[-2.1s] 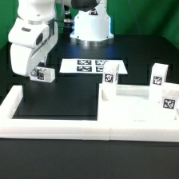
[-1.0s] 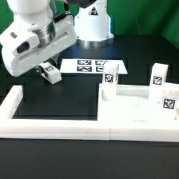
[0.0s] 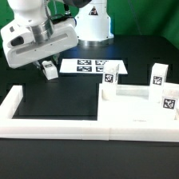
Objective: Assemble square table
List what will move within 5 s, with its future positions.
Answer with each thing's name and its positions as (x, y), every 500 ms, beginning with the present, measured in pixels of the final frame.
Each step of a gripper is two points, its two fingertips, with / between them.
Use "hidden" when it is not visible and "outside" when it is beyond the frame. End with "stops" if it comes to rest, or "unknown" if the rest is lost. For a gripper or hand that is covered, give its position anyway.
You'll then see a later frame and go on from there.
white table leg: (50, 69) (50, 70) (50, 70) (50, 70) (50, 70) (50, 70) (50, 70) (49, 70) (46, 70) (45, 70) (44, 70)
gripper: (42, 68)/(51, 64) (37, 70)/(57, 62) (34, 67)/(55, 59) (38, 66)/(59, 58) (28, 72)/(51, 64) (39, 72)/(61, 65) (38, 79)/(59, 71) (42, 77)/(56, 73) (49, 75)/(49, 75) (44, 71)/(45, 71) (27, 67)/(47, 65)

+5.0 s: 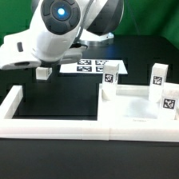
white table leg: (44, 70) (44, 70) (44, 70) (44, 70) (43, 70) (47, 61) (50, 49) (58, 36) (74, 42) (91, 53) (107, 64)
gripper: (27, 67)/(47, 65) (28, 67)/(51, 68) (30, 70)/(53, 72) (37, 71)/(47, 71) (37, 71)/(47, 72) (41, 58)/(52, 59) (41, 48)/(52, 49) (50, 38)/(63, 40) (57, 33)/(71, 35) (81, 52)/(95, 54) (102, 62)/(117, 64)

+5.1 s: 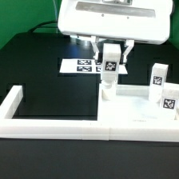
white table leg: (110, 66) (100, 71) (112, 85) (114, 93) (115, 95) (118, 96) (118, 96) (118, 96) (118, 95) (118, 94) (117, 94)
gripper: (101, 62)/(117, 63) (91, 67)/(107, 68) (103, 84)/(119, 85) (105, 89)/(120, 90) (108, 92)/(123, 94) (102, 93)/(130, 95) (99, 93)/(133, 95) (98, 89)/(132, 91) (98, 90)/(132, 91) (110, 94)/(138, 95) (111, 93)/(125, 96)

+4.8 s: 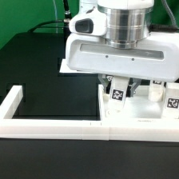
white table leg: (118, 94) (113, 94) (112, 96) (112, 98) (113, 98) (113, 98) (111, 98) (110, 97) (113, 98) (120, 99) (120, 99)
gripper: (111, 93)/(126, 95) (109, 94)/(122, 98) (109, 98)/(114, 103) (109, 95)/(116, 105) (106, 92)/(130, 103) (95, 92)/(126, 96) (94, 88)/(122, 90) (102, 88)/(115, 91) (107, 87)/(112, 93) (121, 87)/(120, 94) (112, 81)/(129, 94)

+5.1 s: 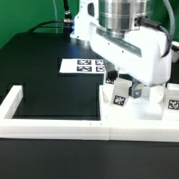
white table leg: (120, 99) (120, 99) (117, 99) (114, 98) (113, 98) (111, 98) (111, 98) (113, 98) (116, 99) stops
gripper: (113, 81)/(132, 94) (108, 87)/(138, 96) (110, 91)/(127, 95) (115, 91)/(123, 97) (127, 94)/(126, 100) (117, 90)/(128, 101) (109, 91)/(135, 100) (105, 91)/(137, 96) (112, 92)/(125, 96) (113, 92)/(117, 97) (111, 91)/(117, 99)

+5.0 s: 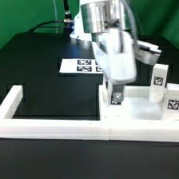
gripper: (111, 91)/(117, 99) (105, 91)/(131, 97) (102, 91)/(137, 92) (108, 91)/(126, 93) (107, 89)/(118, 94) (108, 88)/(110, 93) (106, 90)/(127, 98) (101, 92)/(132, 98) (103, 94)/(128, 98) (107, 93)/(122, 98) (118, 93)/(117, 99)

